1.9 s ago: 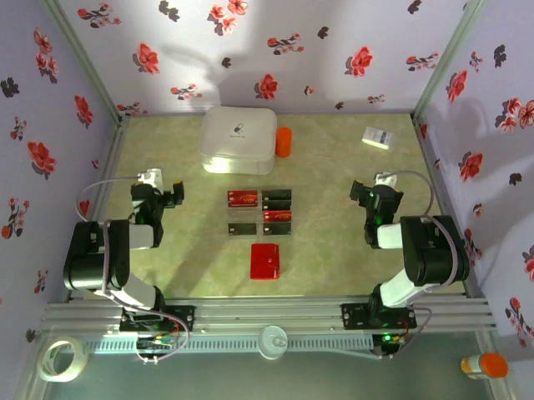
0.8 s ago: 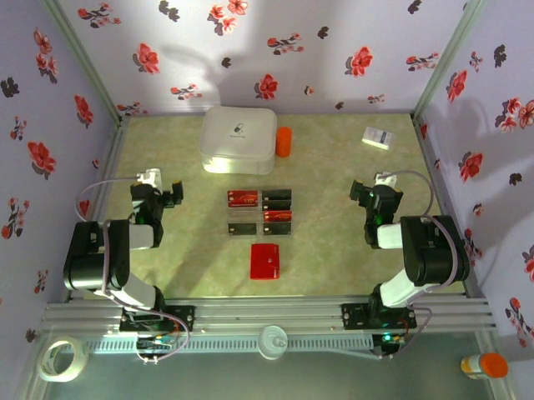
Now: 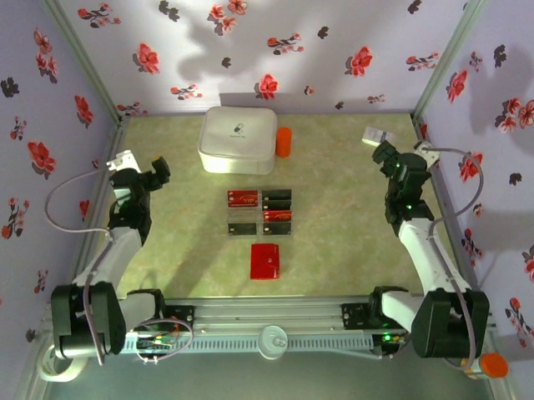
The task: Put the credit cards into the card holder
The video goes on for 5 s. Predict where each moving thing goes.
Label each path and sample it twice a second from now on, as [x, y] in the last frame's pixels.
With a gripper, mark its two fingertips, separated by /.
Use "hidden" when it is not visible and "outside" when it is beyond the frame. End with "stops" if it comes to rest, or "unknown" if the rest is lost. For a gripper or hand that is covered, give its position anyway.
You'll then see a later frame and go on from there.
clear card rack with red and black cards: [259, 212] [259, 212] [259, 212] [262, 212] [267, 210] [272, 208] [301, 206] [318, 204] [319, 204] [322, 197] [326, 190]
robot's left gripper: [128, 170]/[157, 159] [151, 199]/[177, 183] [167, 220]/[195, 209] [150, 217]/[176, 201] [131, 213]/[153, 191] [130, 212]/[153, 191] [129, 210]/[152, 189] [136, 209]/[159, 188] [157, 206]/[181, 188] [167, 207]/[191, 190] [173, 207]/[198, 191]
robot's right gripper: [389, 146]/[414, 165] [296, 181]/[323, 183] [291, 216]/[318, 213] [231, 227]/[255, 216] [194, 235]/[212, 225] [211, 229]/[230, 220] [253, 211]/[273, 205] [261, 225]/[281, 217] [290, 244]/[311, 239] [317, 224]/[338, 225] [324, 210]/[345, 213]

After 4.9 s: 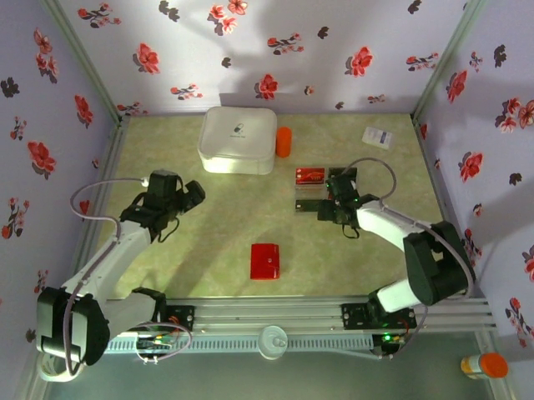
red card holder wallet: [264, 262] [264, 262] [264, 262] [264, 262] [264, 262] [264, 262] [261, 246] [256, 226] [252, 206] [249, 201] [247, 200]
robot's left gripper: [172, 207]/[197, 191] [183, 209]/[209, 195] [193, 212]/[219, 199] [200, 212]/[226, 200] [204, 225]/[230, 213] [208, 229]/[235, 218] [209, 229]/[235, 218] [210, 228]/[236, 217] [217, 207]/[241, 197] [228, 193]/[243, 181] [238, 190]/[246, 182]
robot's right gripper: [326, 212]/[347, 214] [302, 220]/[322, 223] [292, 209]/[312, 211] [284, 218]/[304, 219] [289, 247]/[297, 251] [276, 254]/[285, 258] [271, 254]/[279, 259] [267, 253]/[268, 254] [264, 203]/[264, 203] [264, 197]/[264, 197] [261, 194]/[261, 194]

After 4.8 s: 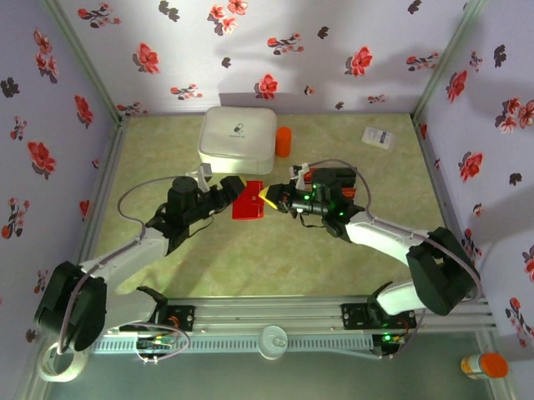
red card holder wallet: [248, 200] [247, 201] [246, 203] [245, 206] [245, 206] [249, 199] [251, 187] [253, 182] [257, 180] stops
robot's left gripper: [235, 192]/[245, 182] [242, 185]/[244, 182] [242, 187]/[243, 186] [241, 190]/[242, 189] [240, 190]/[241, 189] [245, 184]/[245, 183] [246, 170]/[246, 169] [248, 166]/[248, 165] [251, 164]/[251, 163] stops
robot's right gripper: [262, 194]/[262, 195] [260, 193]/[260, 194] [263, 194]/[278, 199] [244, 206]/[265, 204] [293, 210]/[313, 210] [272, 195]/[291, 200] [266, 183]/[272, 188] [269, 180]/[272, 185] [274, 174]/[275, 179] [271, 174]/[272, 177] [271, 175]/[271, 176]

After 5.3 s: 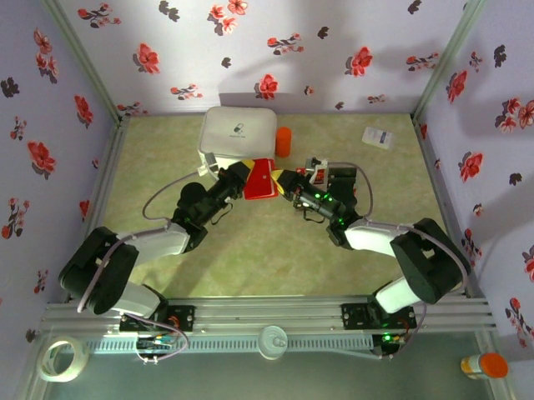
red card holder wallet: [260, 179] [262, 187] [264, 195] [265, 205] [262, 219] [259, 233] [264, 238] stops
robot's left gripper: [254, 164]/[254, 163] [251, 173]/[252, 159] [229, 174]/[242, 161] [242, 182]/[273, 186] [217, 202]/[248, 210] [215, 218]/[244, 227] [219, 225]/[247, 234] stops
robot's right gripper: [271, 175]/[271, 175] [270, 180]/[270, 180] [272, 184]/[272, 184] [277, 196]/[277, 197] [281, 203]/[281, 204] [280, 225]/[280, 225] [284, 230]/[285, 231] [296, 221]/[305, 227] [296, 227]/[302, 229] [300, 233]/[300, 233] [303, 237]/[303, 238]

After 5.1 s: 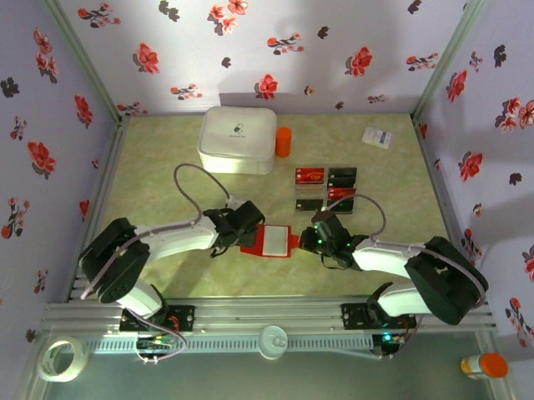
robot's left gripper: [218, 227]/[247, 233] [252, 211]/[281, 210] [255, 231]/[279, 225] [251, 233]/[274, 227] [247, 229]/[272, 227] [242, 232]/[269, 235] [241, 232]/[268, 238] [238, 232]/[266, 237] stops
robot's right gripper: [303, 238]/[303, 238] [303, 238]/[303, 239] [302, 239]/[303, 239] [299, 236]/[299, 236] [299, 235]/[299, 235] [298, 236]/[299, 236] [293, 230]/[294, 230] [284, 225]/[284, 225] [278, 228]/[278, 228] stops

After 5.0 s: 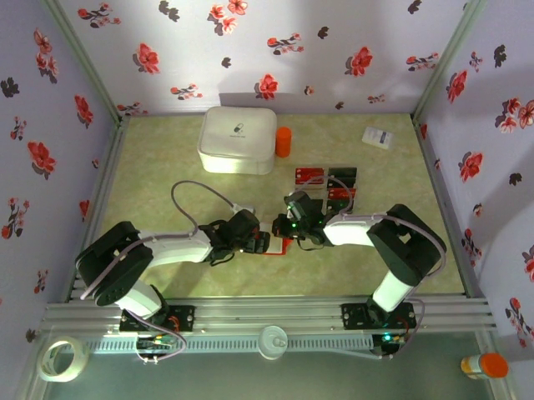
robot's right gripper: [274, 229]/[274, 229] [273, 229]/[273, 229] [272, 229]/[273, 229] [272, 229]/[273, 229] [268, 226]/[277, 228] [273, 225]/[277, 226] [276, 230]/[277, 230] [271, 229]/[271, 229] [267, 228]/[272, 229] [265, 221]/[278, 225] [264, 223]/[277, 226]

